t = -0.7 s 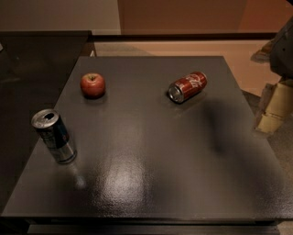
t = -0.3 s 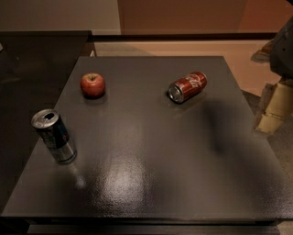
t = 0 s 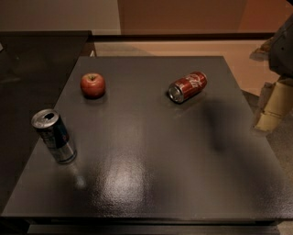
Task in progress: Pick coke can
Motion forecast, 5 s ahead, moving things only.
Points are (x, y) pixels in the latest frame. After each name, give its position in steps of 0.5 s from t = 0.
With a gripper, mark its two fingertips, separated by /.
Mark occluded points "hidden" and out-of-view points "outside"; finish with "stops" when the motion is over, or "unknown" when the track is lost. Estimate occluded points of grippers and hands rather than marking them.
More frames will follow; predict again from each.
red coke can: (188, 87) (188, 87) (188, 87) (188, 87) (188, 87) (188, 87) (188, 87) (188, 87) (188, 88) (189, 87) (191, 77)
robot gripper: (250, 57)/(259, 133) (236, 53)/(248, 125) (223, 50)/(240, 116) (211, 48)/(231, 108) (198, 50)/(222, 103) (185, 54)/(214, 101) (177, 60)/(209, 103) (172, 68)/(204, 104) (175, 76)/(198, 101) (179, 79)/(194, 97) (182, 69)/(197, 88)

